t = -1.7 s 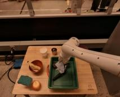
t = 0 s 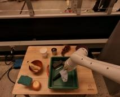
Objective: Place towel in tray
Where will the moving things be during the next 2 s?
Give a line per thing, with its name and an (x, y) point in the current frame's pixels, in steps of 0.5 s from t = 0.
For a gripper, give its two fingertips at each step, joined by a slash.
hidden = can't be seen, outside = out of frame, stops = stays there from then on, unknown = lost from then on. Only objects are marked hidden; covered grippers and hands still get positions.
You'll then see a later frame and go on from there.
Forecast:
light grey towel: (64, 75) (64, 76) (65, 76) (66, 77) (67, 77)
robot's right gripper: (65, 71)/(64, 71) (66, 72)/(64, 71) (67, 73)/(64, 71) (70, 74)/(63, 69) (75, 74)/(64, 67)

